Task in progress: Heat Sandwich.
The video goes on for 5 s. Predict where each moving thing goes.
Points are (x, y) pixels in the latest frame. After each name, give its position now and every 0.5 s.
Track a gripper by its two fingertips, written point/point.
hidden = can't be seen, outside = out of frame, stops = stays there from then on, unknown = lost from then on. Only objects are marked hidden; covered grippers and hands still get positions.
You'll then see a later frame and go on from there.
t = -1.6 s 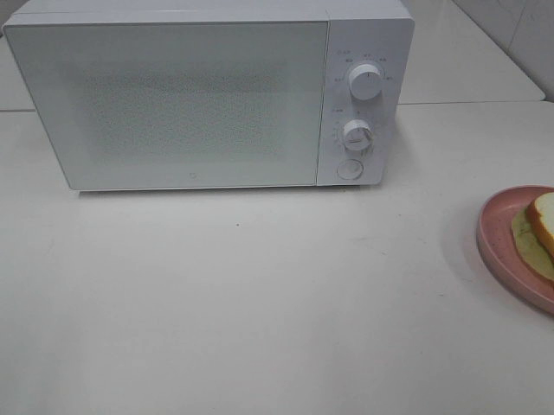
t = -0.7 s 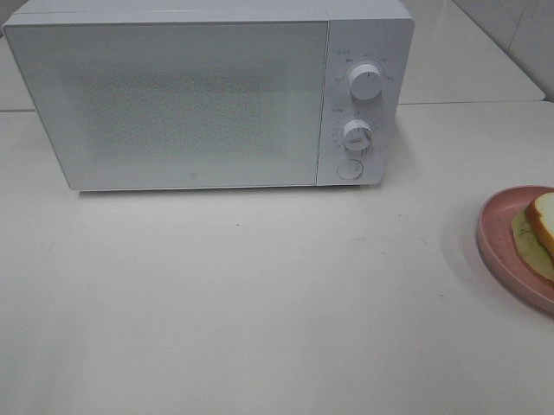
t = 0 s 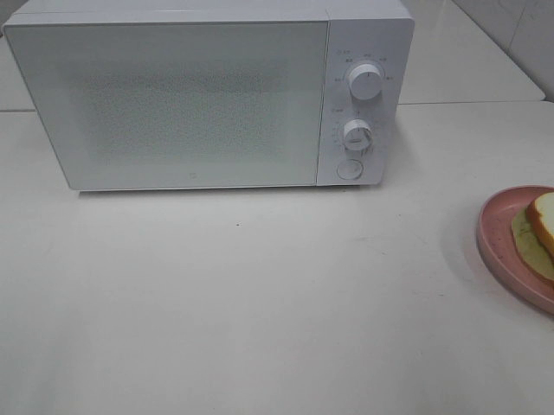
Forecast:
black robot gripper: outside outside (528, 129)/(530, 143) (477, 124)/(478, 139) (425, 119)/(427, 135) (392, 150)/(396, 159) (359, 180)/(365, 182) (352, 189)/(358, 190) (369, 183)/(374, 187) (385, 184)/(388, 190) (389, 188)/(390, 195)

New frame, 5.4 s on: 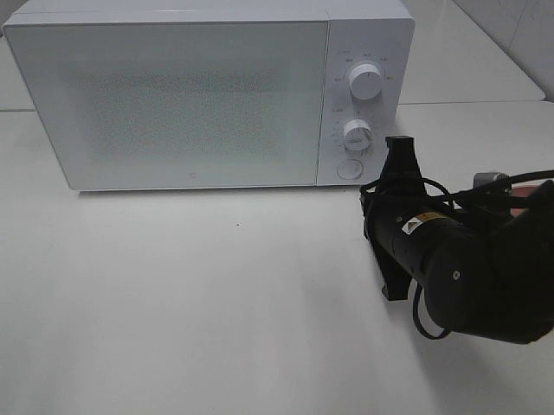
white microwave door: (180, 105) (180, 105) (180, 105) (180, 105) (180, 105) (180, 105) (180, 105) (180, 105) (155, 134) (125, 169) (108, 187)
black robot gripper: (377, 188)/(377, 195) (364, 176)/(364, 182) (360, 171)/(360, 178) (356, 169)/(356, 175) (355, 169)/(355, 175) (354, 169)/(354, 175) (353, 166)/(353, 172) stops

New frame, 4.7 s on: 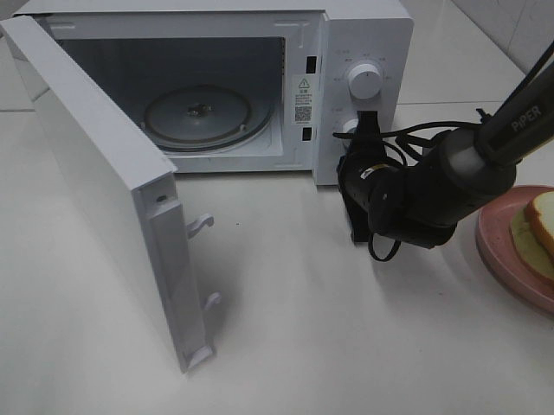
white microwave door: (113, 183) (105, 190) (97, 196) stops
black robot gripper: (347, 165)/(347, 171) (349, 165)/(349, 171) (352, 164)/(352, 170) (354, 172)/(363, 186) (356, 181)/(376, 205) (358, 190)/(390, 225) (450, 245)/(493, 229) (455, 235)/(542, 219) (456, 255)/(540, 237) (455, 276)/(531, 257) (460, 281)/(521, 264)

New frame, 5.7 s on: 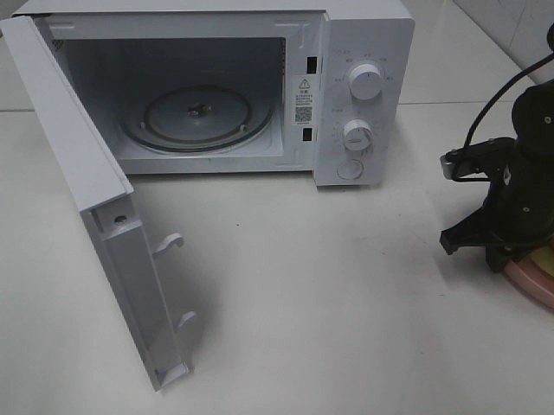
pink plate with sandwich: (552, 247) (552, 243) (552, 239) (552, 235) (552, 233) (552, 232) (552, 232) (544, 230) (507, 235) (452, 234) (401, 225)
black robot gripper: (496, 271)/(512, 259) (499, 270)/(514, 257) (502, 269)/(516, 256) (505, 268)/(518, 254) (513, 275)/(524, 259) (521, 281)/(531, 264) (521, 292)/(528, 273) (512, 297)/(518, 276) (490, 302)/(493, 280) (459, 305)/(461, 283) (424, 298)/(425, 274)

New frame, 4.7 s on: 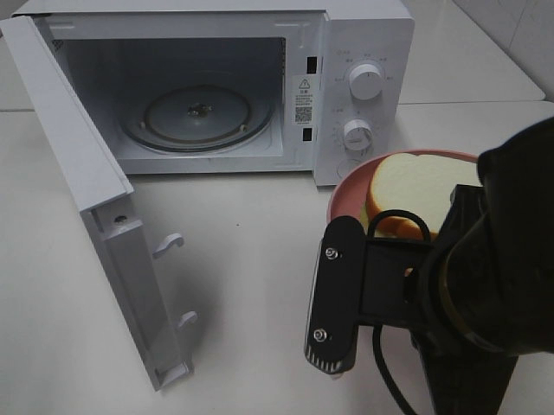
pink plate with sandwich: (430, 233) (381, 220) (343, 201) (345, 182) (325, 179) (317, 193) (315, 190) (293, 178) (258, 167) (223, 157) (204, 145)
black robot gripper: (447, 307)/(448, 284) (409, 292)/(409, 268) (379, 271)/(379, 248) (390, 239)/(390, 218) (386, 226)/(387, 206) (388, 230)/(390, 210) (393, 219)/(396, 201) (368, 206)/(370, 188) (328, 194)/(331, 176) (289, 181)/(291, 165) (265, 166)/(267, 150)

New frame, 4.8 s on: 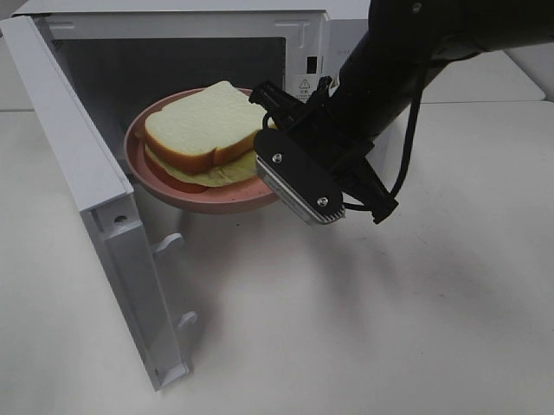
pink plate with sandwich: (209, 149) (198, 139) (188, 129) (182, 119) (174, 107) (172, 100) (176, 103) (178, 107) (179, 109) stops
black robot gripper: (272, 170)/(274, 155) (255, 159)/(257, 144) (240, 147)/(241, 133) (228, 137)/(229, 123) (215, 125)/(216, 112) (207, 118)/(207, 105) (205, 125)/(206, 111) (208, 134)/(206, 109) (214, 142)/(207, 99) (219, 150)/(207, 89) (229, 153)/(214, 76)

